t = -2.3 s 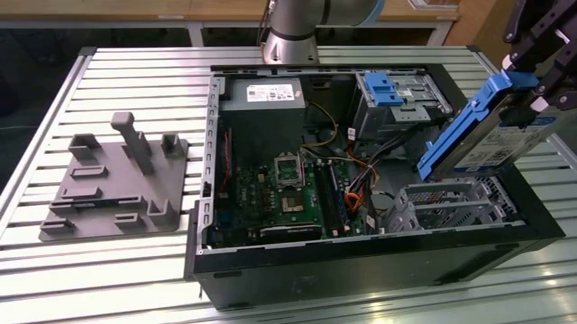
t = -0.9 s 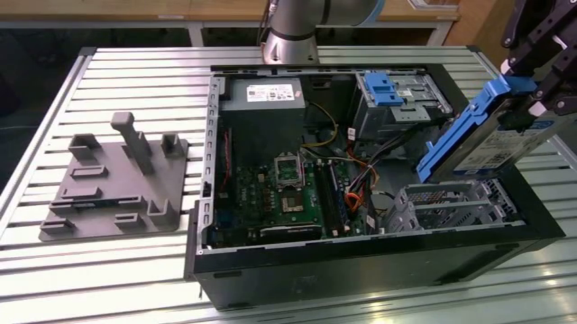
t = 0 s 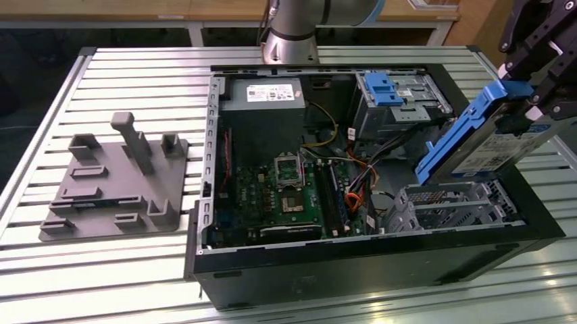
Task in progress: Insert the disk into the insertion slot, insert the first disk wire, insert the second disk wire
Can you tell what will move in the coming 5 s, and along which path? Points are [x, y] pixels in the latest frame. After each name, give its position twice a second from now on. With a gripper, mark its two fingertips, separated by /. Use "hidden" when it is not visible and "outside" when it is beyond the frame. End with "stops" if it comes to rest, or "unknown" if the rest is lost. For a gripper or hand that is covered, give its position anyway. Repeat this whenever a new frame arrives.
hard disk in blue caddy: [495, 137] [494, 137] [493, 139] [493, 140] [492, 141] [491, 142] [491, 143] [489, 145] stops
gripper: [493, 103]/[506, 124] [491, 105]/[505, 126] [491, 106]/[504, 126] [490, 106]/[504, 127] [489, 108]/[503, 128] [489, 109]/[502, 130] [487, 111]/[501, 132] [486, 112]/[500, 133] [486, 114]/[499, 135] stops

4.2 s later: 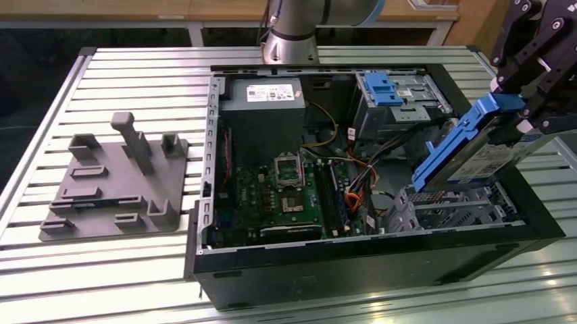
hard disk in blue caddy: [488, 146] [487, 147] [486, 149] [485, 150] [484, 151] [483, 153] [482, 154] [481, 156] [481, 157] stops
gripper: [485, 114]/[499, 135] [485, 116]/[498, 137] [484, 118]/[497, 138] [483, 119]/[496, 140] [483, 121]/[496, 142] [482, 123]/[495, 144] [481, 125]/[494, 146] [480, 126]/[493, 147] [479, 128]/[492, 148] stops

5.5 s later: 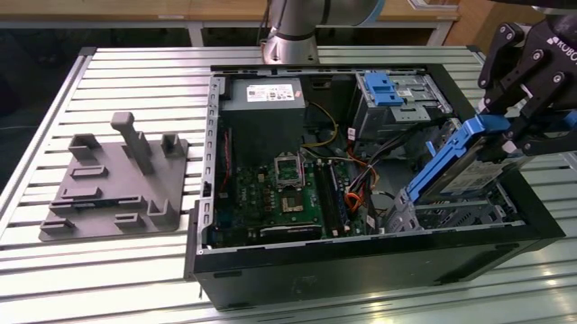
hard disk in blue caddy: [476, 160] [478, 159] [480, 157] [480, 157] [478, 159] [476, 162] [473, 165] [470, 169] [465, 174] [456, 185] [439, 204]
gripper: [475, 134]/[487, 154] [474, 135]/[486, 156] [478, 129]/[491, 150] [478, 129]/[490, 150] [477, 132]/[489, 152] [475, 135]/[486, 155] [471, 139]/[482, 160] [468, 145]/[478, 165] [464, 150]/[474, 170] [460, 154]/[470, 175] [458, 148]/[474, 180]

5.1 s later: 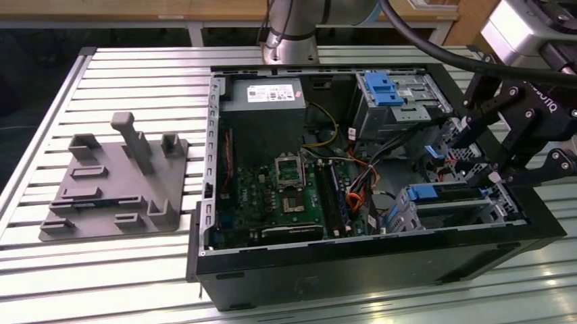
gripper: [458, 147]/[475, 181] [458, 147]/[475, 181] [458, 147]/[475, 181] [458, 147]/[475, 181] [457, 145]/[474, 179] [457, 144]/[474, 178] [458, 143]/[476, 175] [466, 153]/[487, 185] [468, 156]/[487, 188] [464, 152]/[480, 183] [457, 140]/[472, 168]

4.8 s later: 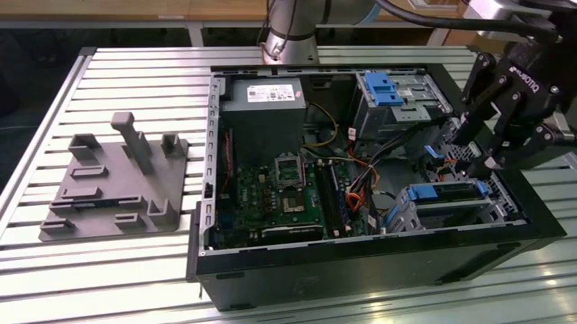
gripper: [459, 145]/[475, 174] [455, 134]/[470, 161] [465, 134]/[480, 160] [473, 138]/[488, 163] [469, 140]/[485, 166] [465, 143]/[480, 168] [465, 150]/[476, 169] [464, 154]/[474, 171] [464, 154]/[471, 167] stops

